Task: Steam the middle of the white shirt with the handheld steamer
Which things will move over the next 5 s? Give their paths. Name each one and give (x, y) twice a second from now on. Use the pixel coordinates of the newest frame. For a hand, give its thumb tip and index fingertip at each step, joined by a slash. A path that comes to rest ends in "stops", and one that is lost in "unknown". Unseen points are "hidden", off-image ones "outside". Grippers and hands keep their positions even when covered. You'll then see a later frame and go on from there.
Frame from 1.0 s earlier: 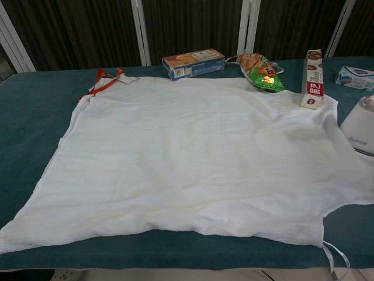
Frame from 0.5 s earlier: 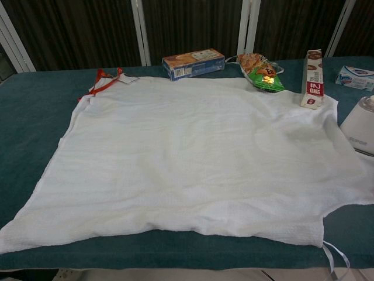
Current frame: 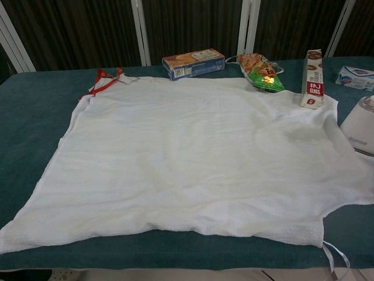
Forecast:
white handheld steamer: (373, 132) (373, 133) (373, 136) (373, 139) (373, 131) (373, 111) (349, 102) (303, 122) (275, 152) (268, 159) (290, 130)
right robot hand: outside outside outside outside outside outside (342, 105)/(345, 84) (309, 123)/(309, 103) (281, 153)/(277, 132) (276, 161)/(269, 139) (292, 133)/(291, 113)

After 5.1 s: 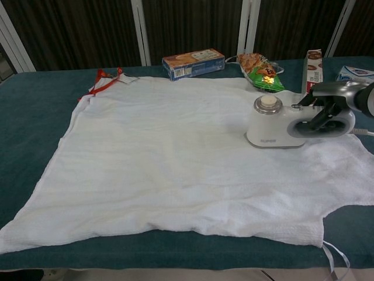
white handheld steamer: (295, 124) (307, 119) (316, 144) (335, 145) (356, 126) (371, 120) (373, 128) (373, 130) stops
right robot hand: (297, 127)/(297, 107) (309, 122)/(310, 102) (321, 149)/(318, 126) (342, 149)/(338, 126) (362, 129)/(363, 107) outside outside outside outside outside outside

